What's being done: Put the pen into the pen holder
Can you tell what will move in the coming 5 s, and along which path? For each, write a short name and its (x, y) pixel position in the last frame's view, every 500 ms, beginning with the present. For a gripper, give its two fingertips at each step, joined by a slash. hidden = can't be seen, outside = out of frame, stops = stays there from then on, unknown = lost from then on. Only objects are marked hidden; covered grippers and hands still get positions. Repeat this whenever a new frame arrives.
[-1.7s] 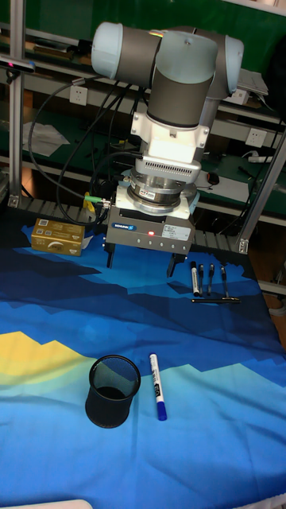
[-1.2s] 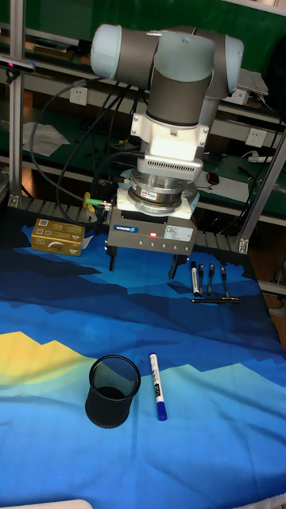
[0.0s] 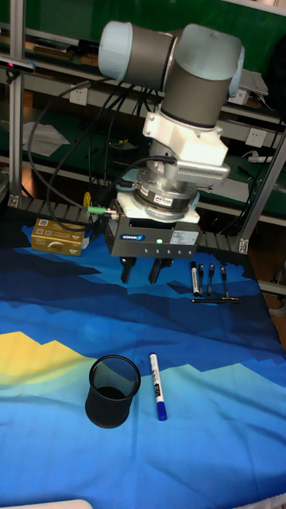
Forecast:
two-finger robot gripper: (125, 283)/(152, 283) (137, 296)/(163, 295) (149, 306)/(173, 305) (152, 306)/(176, 305) (151, 303)/(175, 302) (160, 305)/(184, 304) (167, 309)/(192, 308) (168, 323)/(193, 322) (164, 343)/(189, 343) (158, 353)/(183, 353) (155, 358)/(178, 358)

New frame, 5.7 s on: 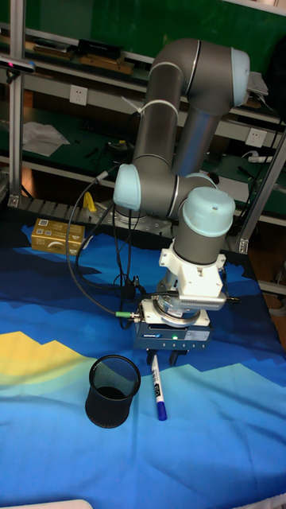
white marker pen with blue cap: (158, 386) (158, 386) (158, 386) (158, 386) (158, 386) (159, 386) (159, 385) (158, 380) (157, 375) (155, 360) (152, 341)
two-finger robot gripper: (149, 365)/(172, 365) (147, 366)/(170, 367) (147, 367)/(169, 368) (146, 368)/(168, 369) (147, 368)/(166, 369) (150, 368)/(164, 369) (151, 366)/(162, 367) (151, 361)/(161, 362) (150, 356)/(161, 357) (148, 341)/(158, 341) (145, 323)/(156, 324)

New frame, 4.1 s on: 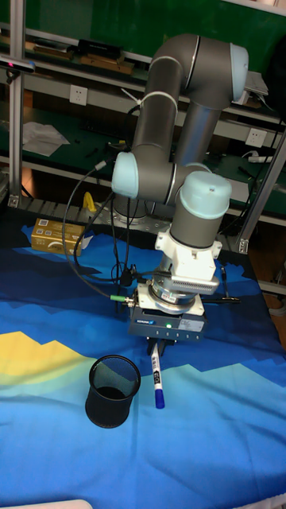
white marker pen with blue cap: (157, 374) (155, 356) (152, 337) (146, 325) (140, 317) (133, 312) (128, 315) (124, 322) (120, 328) (119, 331) (119, 333)
two-finger robot gripper: (150, 355)/(160, 356) (147, 337)/(158, 338) (145, 319)/(156, 320) (140, 307)/(151, 308) (134, 299)/(145, 300) (128, 293)/(139, 294) (124, 295)/(135, 296) (121, 301)/(132, 303) (117, 308)/(128, 310) (116, 311)/(127, 312) (116, 312)/(127, 314)

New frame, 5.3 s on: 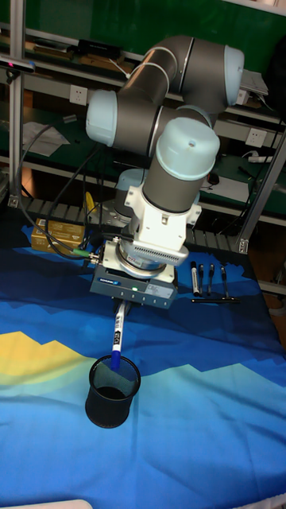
white marker pen with blue cap: (118, 335) (119, 337) (119, 339) (118, 341) (118, 342) (121, 341) (123, 341) (122, 343) (120, 347) (116, 354) (113, 361)
two-finger robot gripper: (115, 314)/(126, 315) (116, 315)/(127, 317) (116, 317)/(128, 319) (115, 319)/(127, 321) (114, 319)/(126, 321) (117, 318)/(128, 320) (119, 318)/(130, 319) (118, 319)/(129, 320) (116, 323)/(127, 324) (112, 330)/(123, 331) (109, 337)/(120, 338)

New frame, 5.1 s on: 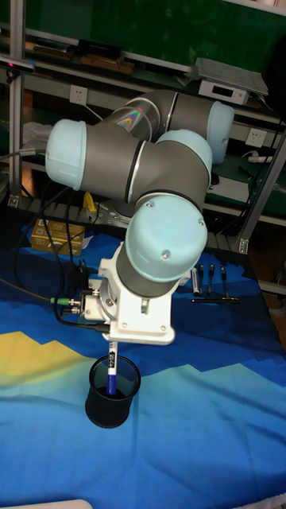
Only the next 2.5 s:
white marker pen with blue cap: (113, 363) (112, 370) (112, 377) (112, 383) stops
two-finger robot gripper: (108, 338)/(119, 339) (107, 338)/(128, 338) (106, 337)/(137, 337) (107, 336)/(144, 336) (120, 330)/(149, 333) (140, 340)/(158, 345)

